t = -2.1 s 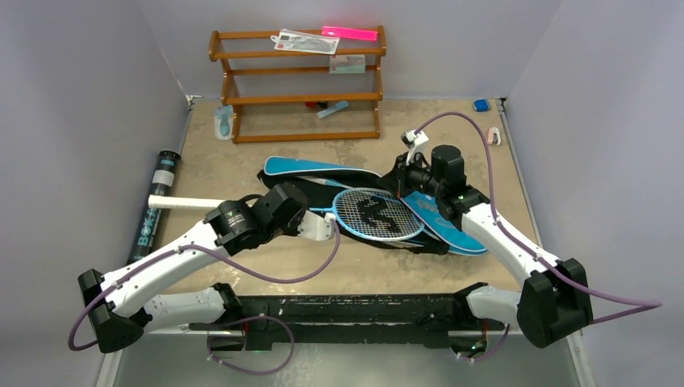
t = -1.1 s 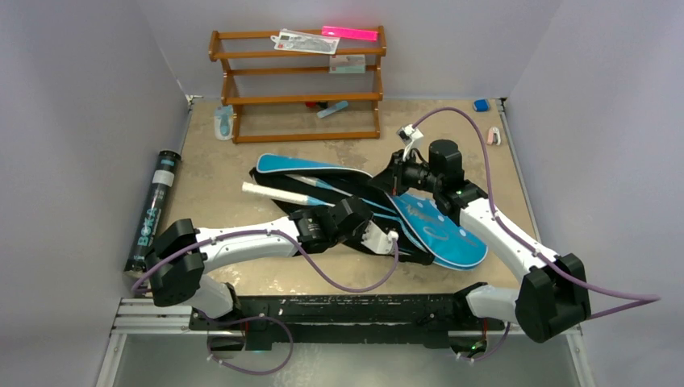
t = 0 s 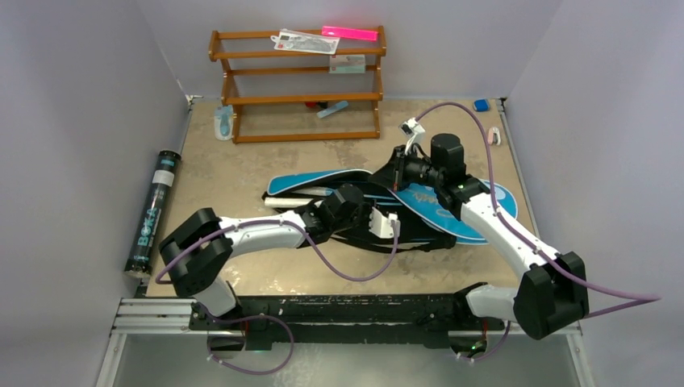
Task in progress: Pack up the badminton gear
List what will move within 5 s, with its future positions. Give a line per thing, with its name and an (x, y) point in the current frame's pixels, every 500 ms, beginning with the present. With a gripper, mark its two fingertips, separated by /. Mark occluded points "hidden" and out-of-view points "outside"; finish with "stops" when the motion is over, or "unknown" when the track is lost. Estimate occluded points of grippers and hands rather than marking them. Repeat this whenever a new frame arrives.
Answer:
blue racket bag: (393, 211) (399, 214) (391, 217) (394, 216) (394, 216) (392, 216) (391, 217) (393, 225) stops
robot's left gripper: (373, 203)/(373, 205) (381, 196)/(381, 198) (382, 189)/(380, 217) (360, 176)/(367, 209) (281, 172)/(310, 167) (293, 175)/(301, 165) (309, 166)/(311, 163) (315, 168)/(316, 165) (308, 178)/(321, 165) (282, 187)/(295, 176) (314, 208)/(326, 200)
robot's right gripper: (368, 178)/(368, 178) (369, 180)/(369, 180) (374, 175)/(374, 175) (378, 177)/(378, 177) (378, 177)/(378, 177) (376, 175)/(376, 175) (372, 178)/(372, 178) (350, 183)/(360, 179) (343, 204)/(356, 196) (337, 218)/(349, 208) (349, 224)/(360, 216)

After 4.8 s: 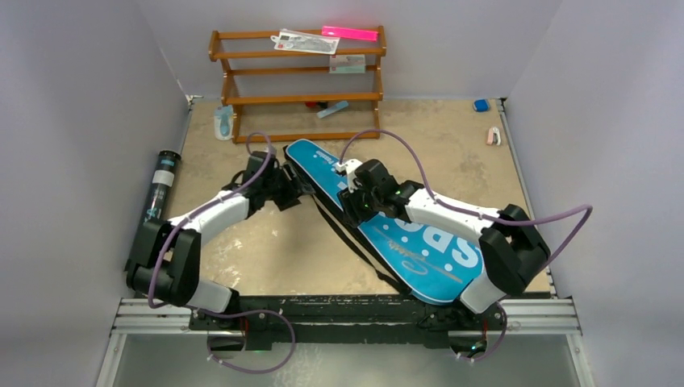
blue racket bag: (392, 227) (391, 227) (390, 227) (390, 227) (383, 222) (346, 198) (345, 198) (345, 198) (344, 197) stops
robot's left gripper: (301, 200)/(313, 191) (298, 206)/(309, 199) (288, 209)/(299, 202) (335, 210)/(348, 207) (351, 205)/(362, 203) (327, 201)/(339, 200) (349, 231)/(358, 237) (357, 244)/(364, 250) (365, 227)/(365, 227) (356, 239)/(357, 240) (365, 244)/(368, 246)
robot's right gripper: (345, 220)/(357, 211) (346, 224)/(352, 219) (318, 201)/(325, 194) (388, 224)/(412, 226) (403, 241)/(422, 250) (375, 202)/(392, 207) (394, 220)/(418, 227) (403, 239)/(424, 254) (399, 233)/(419, 247) stops

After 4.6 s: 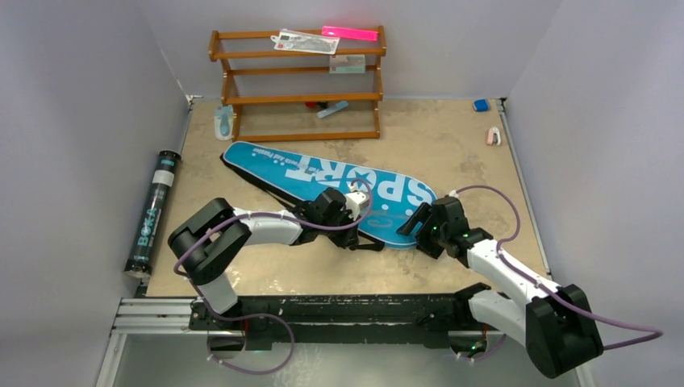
blue racket bag: (341, 195) (342, 193) (343, 192) (343, 191) (341, 192) (340, 195) (339, 195) (333, 191) (326, 189) stops
robot's left gripper: (357, 241)/(358, 242) (370, 242)/(373, 245) (378, 237)/(383, 241) (381, 236)/(384, 239) (380, 243)/(384, 249) (377, 235)/(382, 241) (373, 235)/(377, 239) (371, 252)/(378, 258) (371, 247)/(379, 251) (378, 226)/(386, 231) (381, 220)/(387, 224)
robot's right gripper: (398, 231)/(416, 246) (398, 231)/(415, 245) (397, 232)/(413, 245) (395, 226)/(411, 242) (403, 228)/(409, 238) (412, 233)/(412, 233) (413, 228)/(413, 228) (410, 214)/(410, 214) stops

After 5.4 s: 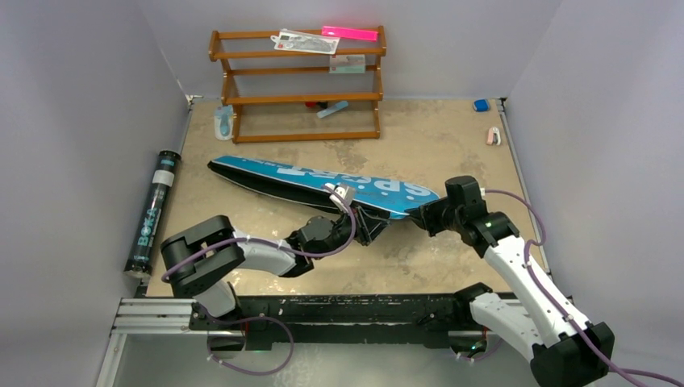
blue racket bag: (326, 189) (327, 190) (335, 191) (347, 191) (361, 189) (363, 187) (353, 177) (346, 168) stops
robot's left gripper: (387, 218)/(390, 220) (379, 217)/(380, 217) (340, 213)/(341, 213) (284, 199)/(286, 199) (246, 188)/(248, 187) (234, 186)/(235, 186) (230, 177)/(235, 174) (226, 159)/(247, 148) (228, 175)/(256, 172) (221, 180)/(248, 177) (229, 182)/(255, 181)
robot's right gripper: (407, 213)/(407, 213) (409, 214)/(409, 214) (416, 217)/(416, 217) (426, 216)/(426, 216) (444, 207)/(444, 207) (447, 207)/(447, 207) (431, 190)/(432, 190) (423, 145)/(451, 159) (417, 181)/(448, 178) (431, 184)/(461, 182) (439, 179)/(468, 180)

